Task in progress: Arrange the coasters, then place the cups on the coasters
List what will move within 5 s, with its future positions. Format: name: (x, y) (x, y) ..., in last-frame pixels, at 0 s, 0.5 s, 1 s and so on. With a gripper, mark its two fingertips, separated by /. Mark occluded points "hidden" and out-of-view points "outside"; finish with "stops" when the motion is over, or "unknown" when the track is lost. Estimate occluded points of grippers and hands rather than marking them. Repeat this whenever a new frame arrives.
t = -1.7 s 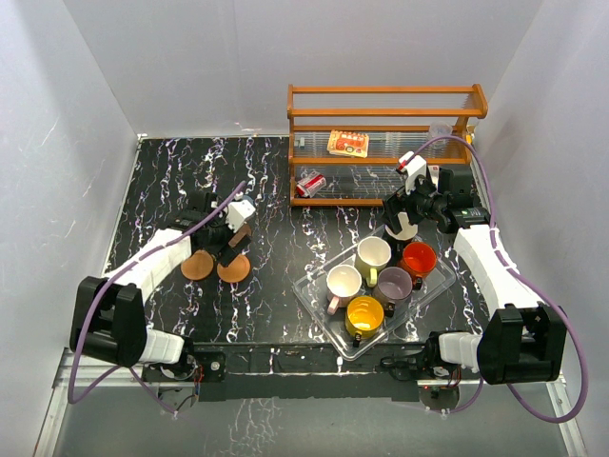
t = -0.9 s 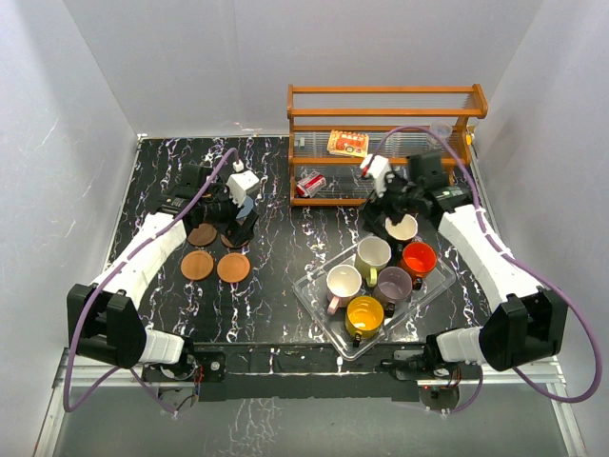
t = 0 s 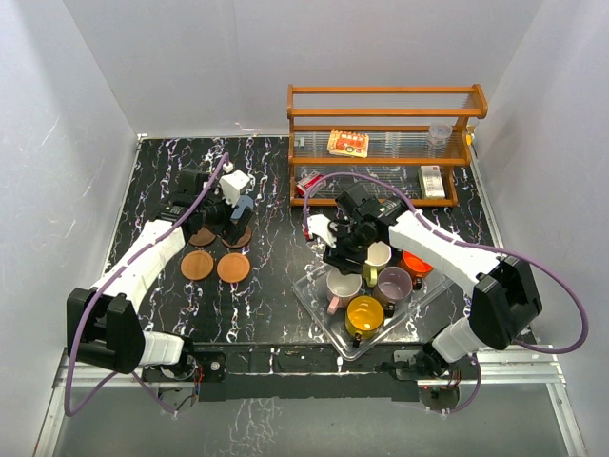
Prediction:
pink mug: (343, 285) (343, 285) (329, 265) (305, 225) (282, 205) (272, 205) (268, 210) (257, 212) (244, 211) (209, 198) (205, 196)
robot's left gripper: (219, 213)/(245, 233) (218, 211)/(244, 231) (223, 206)/(248, 226) (236, 198)/(260, 213) (246, 192)/(266, 197) (256, 193)/(267, 196) (257, 197)/(260, 198) (251, 202)/(253, 202) (230, 199)/(233, 200) (195, 188)/(197, 188) (189, 181)/(191, 182)
robot's right gripper: (342, 273)/(343, 256) (342, 270)/(343, 267) (331, 250)/(332, 247) (315, 208)/(316, 206) (291, 193)/(294, 191) (283, 193)/(286, 191) (276, 195)/(279, 193) (267, 197)/(271, 194) (275, 196)/(291, 180) (321, 215)/(334, 197) (340, 221)/(351, 202)

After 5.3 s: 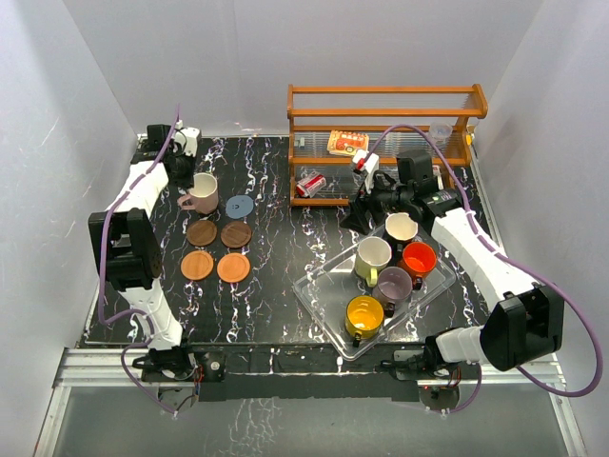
pale green mug: (372, 258) (372, 258) (372, 258) (372, 258) (372, 258) (372, 258) (372, 258) (366, 262) (360, 258) (334, 235) (293, 199)
robot's left gripper: (190, 183)/(192, 184) (187, 179)/(189, 180) (189, 181)/(191, 181) (186, 184)/(193, 185) (171, 169)/(192, 173) (175, 166)/(202, 176) (191, 178)/(215, 190) (197, 184)/(221, 197) (202, 185)/(226, 199) (232, 193)/(257, 205) (248, 175)/(271, 183)
robot's right gripper: (340, 222)/(351, 203) (342, 222)/(353, 203) (345, 221)/(357, 202) (346, 220)/(358, 200) (358, 226)/(372, 205) (372, 246)/(379, 222) (366, 255)/(368, 240) (367, 249)/(368, 245) (362, 247)/(363, 244) (330, 213)/(332, 210) (304, 187)/(306, 184)

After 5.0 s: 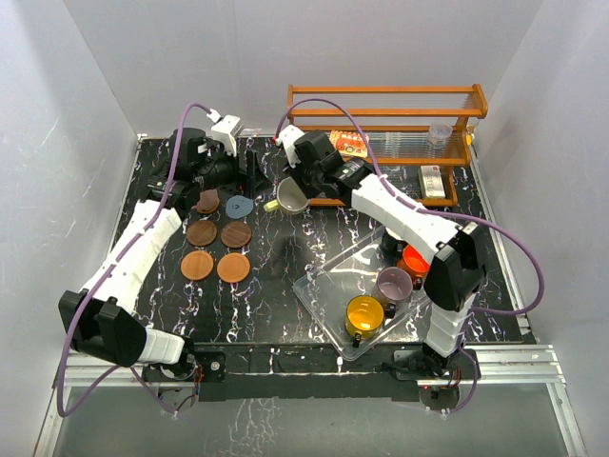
pale green mug: (290, 197) (284, 197) (277, 198) (274, 200) (271, 204) (259, 209) (229, 212) (206, 215) (194, 219) stops
robot's left gripper: (249, 176)/(272, 183) (263, 185)/(276, 189) (267, 183)/(274, 185) (267, 184)/(270, 185) (263, 184)/(266, 185) (258, 194)/(261, 195) (221, 198)/(224, 199) (180, 204)/(183, 204) (180, 208)/(183, 208) stops
robot's right gripper: (302, 186)/(305, 183) (294, 185)/(297, 183) (288, 188)/(291, 186) (284, 191)/(289, 188) (279, 194)/(291, 187) (282, 184)/(299, 175) (318, 187)/(334, 174) (346, 211)/(361, 197) stops

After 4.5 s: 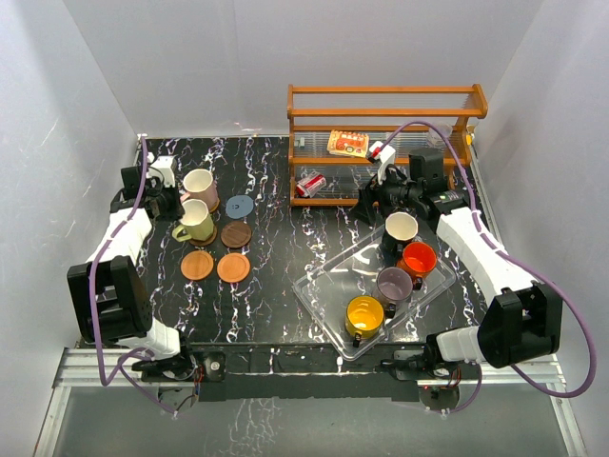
black mug with white interior: (400, 233) (400, 233) (400, 233) (400, 233) (399, 234) (393, 232) (370, 220) (326, 200) (298, 187) (293, 186) (285, 190)
robot's left gripper: (180, 211)/(183, 211) (180, 211)/(183, 211) (170, 197)/(185, 198) (174, 188)/(198, 191) (181, 189)/(204, 193) (184, 191)/(207, 195) (214, 189)/(238, 200) (257, 167)/(282, 185) (266, 169)/(291, 180) (268, 169)/(286, 176) (279, 177)/(281, 178)
robot's right gripper: (349, 212)/(363, 197) (349, 212)/(364, 196) (364, 213)/(381, 195) (397, 218)/(413, 198) (402, 224)/(408, 214) (403, 222)/(404, 220) (385, 210)/(387, 208) (336, 181)/(339, 179) (311, 174)/(314, 173) (306, 173)/(308, 171) (297, 171)/(300, 170)

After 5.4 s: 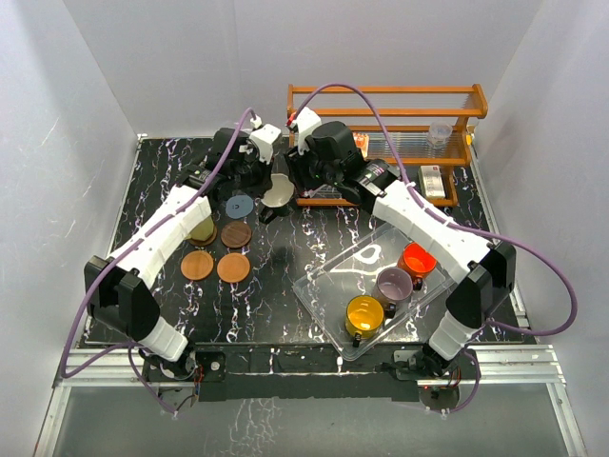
black mug with white interior: (277, 196) (254, 199) (235, 219) (214, 244) (207, 246) (198, 249) (189, 252) stops
robot's left gripper: (269, 183)/(271, 185) (248, 186)/(250, 187) (215, 206)/(217, 207) (204, 231)/(206, 232) (187, 235)/(189, 237) (185, 240)/(187, 242) (182, 240)/(184, 242) (182, 240)/(184, 241) (182, 239)/(185, 242) (179, 236)/(185, 242) (170, 214)/(187, 227)
robot's right gripper: (291, 176)/(303, 168) (302, 189)/(322, 171) (324, 220)/(348, 196) (354, 215)/(379, 196) (355, 216)/(378, 197) (354, 219)/(376, 200) (354, 220)/(376, 201) (354, 220)/(376, 202) (354, 220)/(376, 202) (355, 220)/(377, 201) (360, 222)/(381, 201)

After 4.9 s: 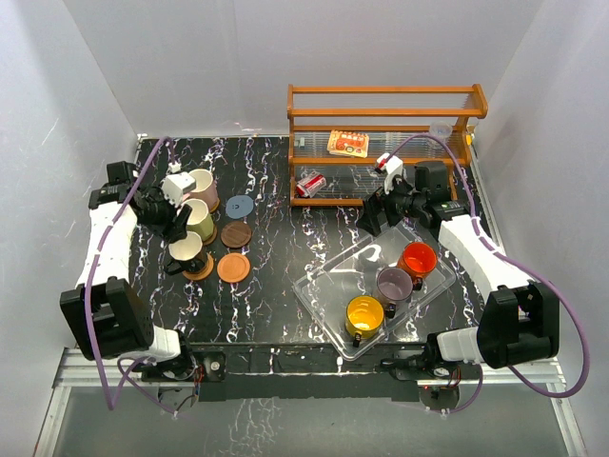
red-orange mug: (417, 262) (417, 262) (417, 262) (417, 262) (417, 262) (417, 262) (417, 259) (417, 230) (367, 216) (312, 207) (298, 201)
robot's left gripper: (172, 223)/(186, 236) (177, 205)/(197, 220) (200, 202)/(225, 220) (207, 202)/(231, 218) (210, 205)/(234, 222) (211, 205)/(235, 222) (211, 205)/(235, 223) (213, 206)/(237, 223) (221, 201)/(245, 219) (243, 192)/(268, 210) (254, 187)/(278, 198)
robot's right gripper: (357, 223)/(378, 203) (369, 226)/(388, 201) (400, 244)/(416, 217) (419, 255)/(432, 230) (417, 254)/(424, 241) (419, 251)/(421, 246) (421, 248)/(422, 246) (426, 230)/(427, 227) (394, 197)/(396, 194) (331, 201)/(333, 199) (307, 187)/(310, 185)

